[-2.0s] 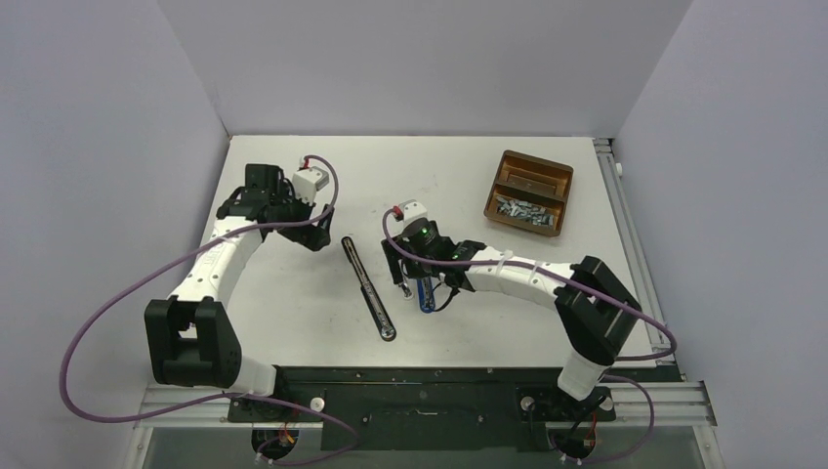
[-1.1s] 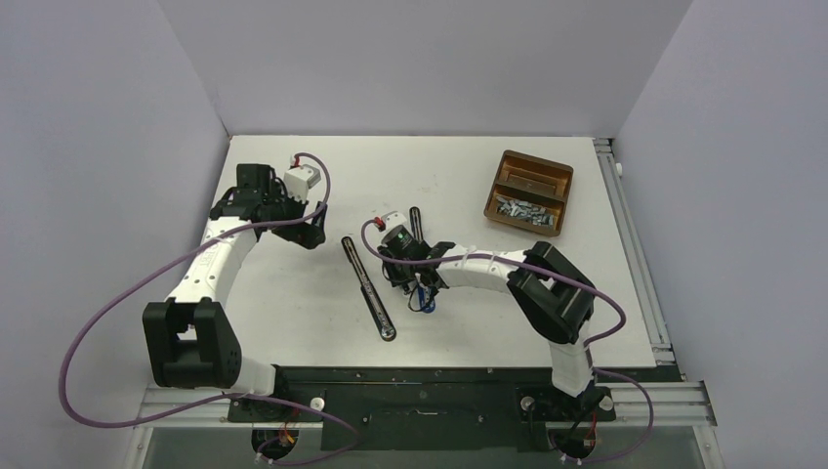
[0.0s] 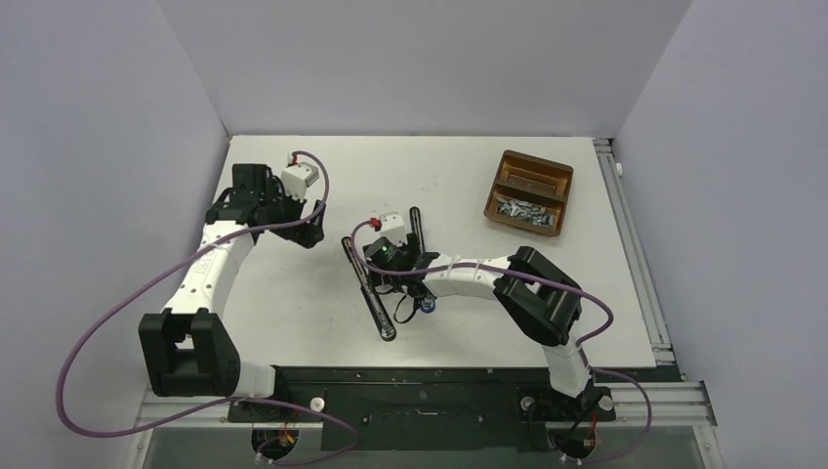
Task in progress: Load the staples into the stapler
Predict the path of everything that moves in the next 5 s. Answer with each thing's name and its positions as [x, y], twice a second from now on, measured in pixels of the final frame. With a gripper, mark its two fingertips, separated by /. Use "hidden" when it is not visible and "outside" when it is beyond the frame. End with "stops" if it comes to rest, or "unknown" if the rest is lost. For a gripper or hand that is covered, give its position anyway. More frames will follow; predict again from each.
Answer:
black stapler: [367, 288] [367, 288] [367, 288] [369, 286] [371, 273] stops
robot's left gripper: [295, 221]/[324, 236] [269, 202]/[302, 210] [251, 202]/[283, 202] [254, 202]/[285, 200] [260, 200]/[292, 200] [263, 201]/[294, 202] [265, 199]/[296, 201] [270, 198]/[301, 201] [271, 198]/[301, 201] stops
robot's right gripper: [378, 269]/[402, 262] [343, 238]/[377, 229] [336, 265]/[363, 252] [343, 257]/[350, 254] [354, 238]/[361, 237] [351, 230]/[370, 229] [428, 177]/[449, 183] [510, 188]/[532, 203] [520, 173]/[536, 195] [520, 172]/[532, 194] [521, 171]/[531, 191]

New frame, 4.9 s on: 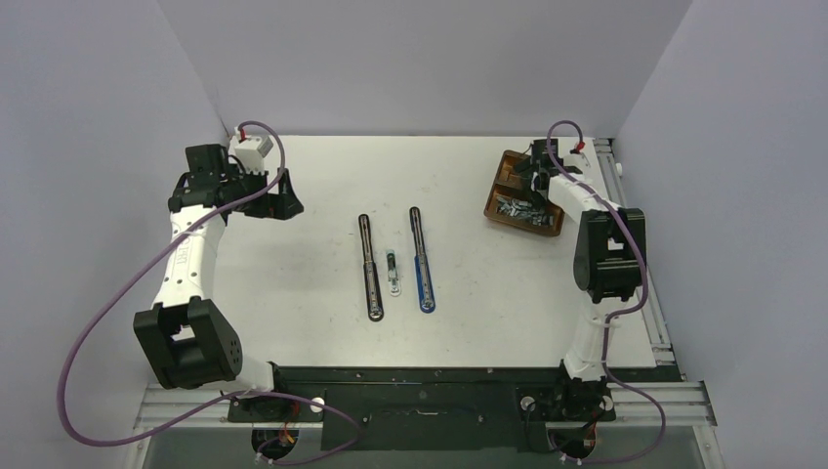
brown tray of staples: [529, 193] [529, 192] [528, 192] [529, 193] [530, 191] [532, 192] [529, 192] [526, 210] [521, 235] [524, 244] [524, 245]
thin staple strip: [525, 210] [525, 210] [525, 210] [525, 210] [526, 209] [529, 210] [535, 210] [541, 228] [538, 250] [543, 256] [545, 257]
short staple strip: [529, 212] [529, 212] [529, 212] [529, 212] [530, 211] [532, 212] [536, 212] [543, 231] [541, 252] [546, 258] [546, 258]
small clump of staples: [521, 210] [521, 210] [521, 210] [521, 210] [522, 209] [525, 210] [531, 212] [539, 232] [536, 254] [542, 259] [542, 259]
robot's left gripper: [273, 204]/[303, 207] [273, 204]/[303, 208] [274, 206]/[303, 210] [274, 208]/[303, 213] [273, 208]/[303, 213] [273, 208]/[302, 213] [272, 208]/[301, 214] [272, 211]/[301, 217] [276, 214]/[304, 220] [280, 217]/[307, 221] [284, 221]/[311, 223]
robot's right gripper: [520, 174]/[531, 195] [526, 169]/[534, 187] [518, 168]/[528, 188] [516, 178]/[526, 198] [524, 177]/[532, 195] [525, 185]/[531, 197] [527, 189]/[529, 193] [527, 213]/[530, 216] [518, 241]/[521, 243] [523, 246]/[538, 252] [543, 244]/[564, 255]

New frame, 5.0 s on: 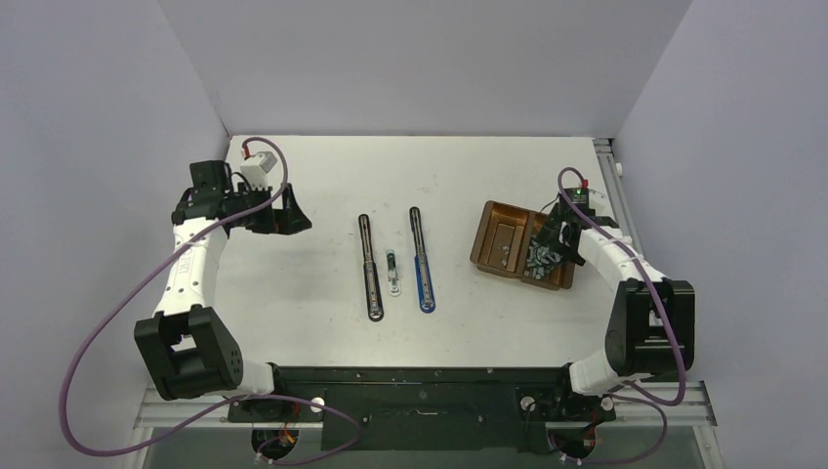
thin staple strip: [545, 257] [547, 257] [548, 257] [548, 257] [548, 253] hidden hidden hidden [454, 280] stops
robot's left gripper: [285, 222]/[311, 224] [286, 223]/[313, 225] [286, 223]/[313, 225] [286, 223]/[313, 225] [286, 223]/[313, 225] [286, 223]/[313, 225] [285, 225]/[312, 227] [284, 226]/[311, 228] [284, 227]/[311, 229] [282, 227]/[309, 228] [266, 225]/[296, 226]
robot's right gripper: [544, 245]/[565, 256] [544, 250]/[562, 260] [546, 254]/[562, 263] [547, 254]/[553, 257] [548, 253]/[550, 254] [535, 242]/[537, 243] [463, 268]/[465, 269] [449, 285]/[454, 285] [451, 278]/[465, 279] [503, 234]/[525, 242] [521, 238]/[542, 248]

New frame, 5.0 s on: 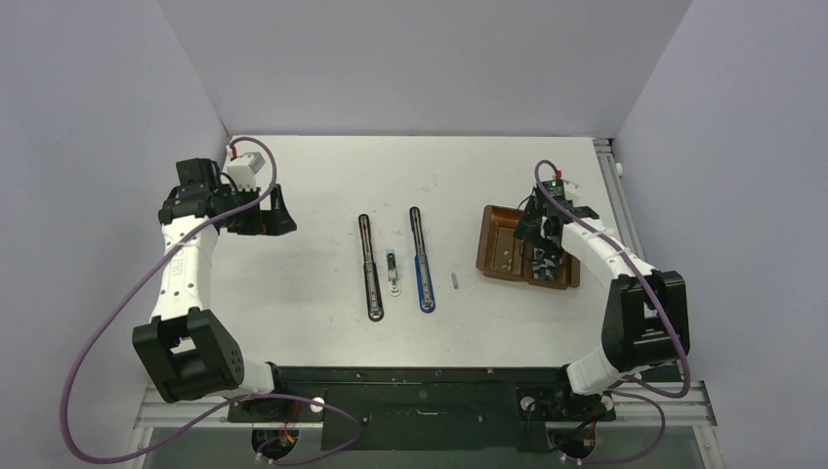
short staple strip: [549, 259] [549, 259] [549, 259] [549, 258] [550, 258] [552, 256] [558, 253] hidden hidden hidden [476, 302]
robot's right gripper: [521, 238]/[542, 248] [525, 238]/[544, 247] [546, 243]/[563, 254] [545, 247]/[562, 258] [549, 250]/[557, 255] [554, 251]/[557, 252] [556, 247]/[557, 248] [523, 246]/[524, 247] [480, 278]/[482, 278] [464, 298]/[476, 298] [494, 245]/[509, 249]

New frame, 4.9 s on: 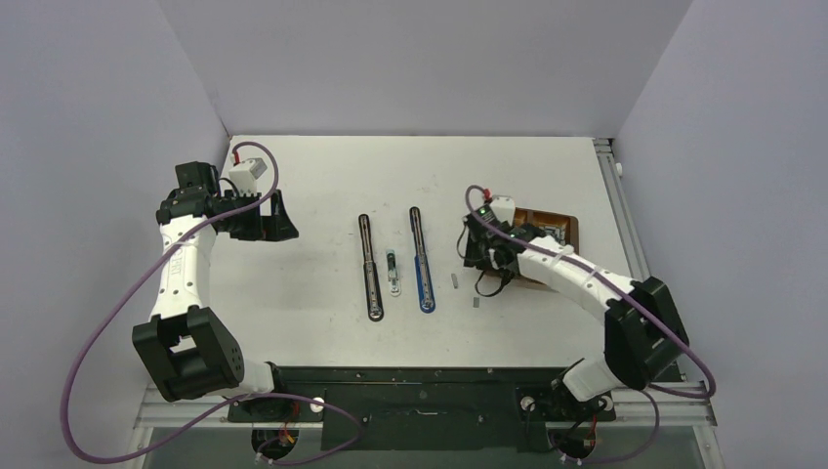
small clump of staples: hidden hidden [543, 258] [544, 258] [546, 258] hidden hidden hidden [453, 249] stops
robot's right gripper: [473, 262]/[488, 264] [544, 246]/[559, 255] [541, 251]/[553, 258] [543, 255]/[552, 260] [545, 256]/[548, 259] [546, 248]/[550, 251] [477, 214]/[481, 216] [446, 235]/[450, 236] [450, 250]/[456, 251] [448, 233]/[463, 235] [541, 235]/[552, 242]

